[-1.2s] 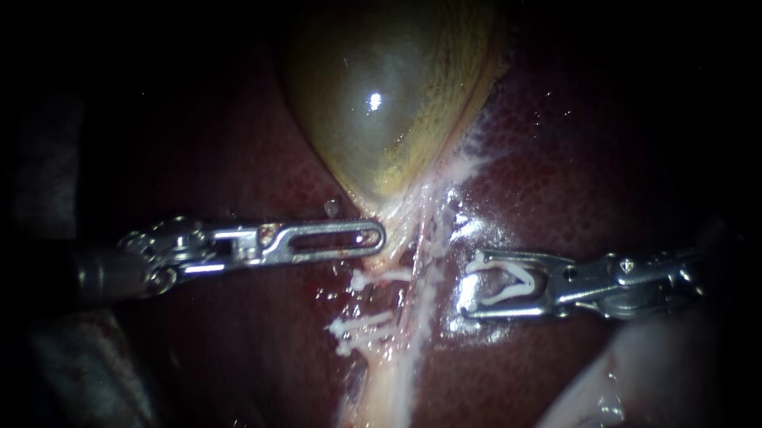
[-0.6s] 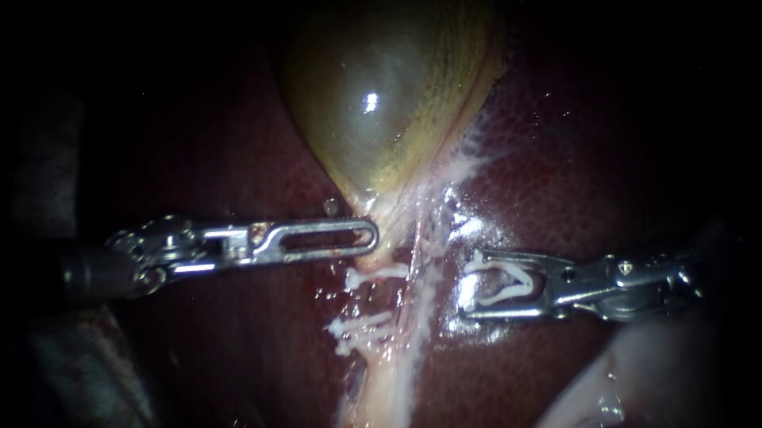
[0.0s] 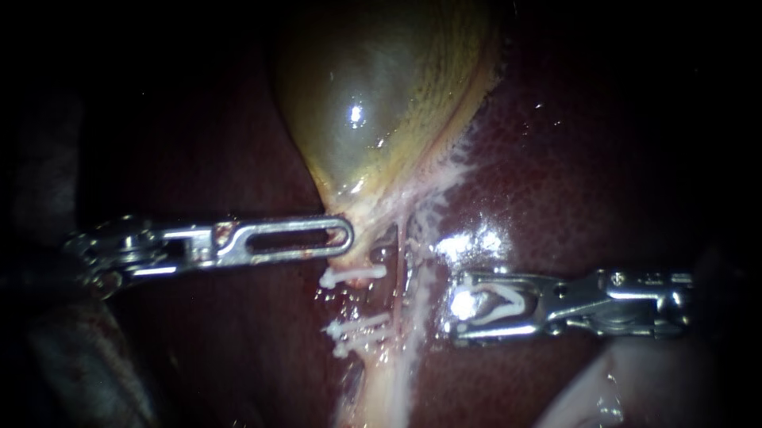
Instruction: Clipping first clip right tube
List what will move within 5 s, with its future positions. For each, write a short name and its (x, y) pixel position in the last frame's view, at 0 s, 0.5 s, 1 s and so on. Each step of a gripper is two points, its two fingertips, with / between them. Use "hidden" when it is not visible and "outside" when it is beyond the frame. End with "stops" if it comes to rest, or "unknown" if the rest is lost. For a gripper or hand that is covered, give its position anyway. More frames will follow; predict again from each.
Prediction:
white surgical clip: (493, 303) (470, 302) (448, 297) (433, 294) (430, 292) (427, 293) (418, 297) (410, 301) (400, 309) (397, 317) (399, 324)
right gripper: (457, 276)/(451, 340) (437, 280)/(430, 335) (417, 278)/(410, 327) (402, 274)/(394, 321) (402, 270)/(395, 317) (400, 272)/(393, 318) (392, 277)/(383, 321) (385, 282)/(374, 325) (373, 294)/(363, 325) (370, 306)/(362, 331) (373, 316)/(365, 335)

